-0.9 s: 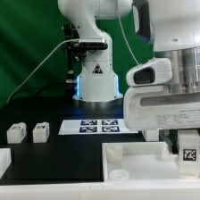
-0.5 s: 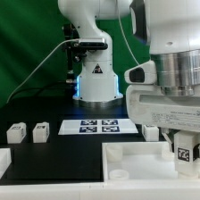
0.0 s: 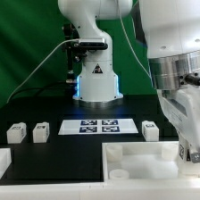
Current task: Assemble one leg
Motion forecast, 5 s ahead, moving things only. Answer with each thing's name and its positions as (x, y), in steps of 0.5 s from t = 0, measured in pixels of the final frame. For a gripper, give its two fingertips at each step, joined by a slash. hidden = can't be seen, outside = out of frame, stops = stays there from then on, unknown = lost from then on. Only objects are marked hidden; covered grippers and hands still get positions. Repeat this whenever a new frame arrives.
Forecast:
gripper: (190, 153)/(196, 160) (185, 151)/outside (169, 155)/outside (166, 158)/outside (178, 156)/(195, 157) (182, 156)/(193, 161) (185, 155)/(189, 162) (182, 149)/outside (174, 153)/outside (182, 155)/outside (181, 154)/(197, 160)

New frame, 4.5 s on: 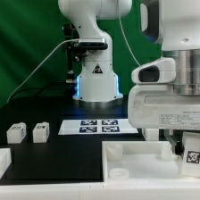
white table leg with tags: (192, 157) (191, 157) (190, 157) (189, 157) (189, 157) (188, 157) (188, 157) (189, 157) (190, 157) (186, 157) (184, 157)
gripper: (182, 155)/outside (181, 154)/(197, 160) (189, 153)/(192, 161) (190, 151)/(192, 164) (183, 148)/outside (171, 152)/outside (172, 154)/outside (183, 154)/(198, 159) (190, 153)/(193, 160) (189, 152)/(188, 161) (198, 137)/outside

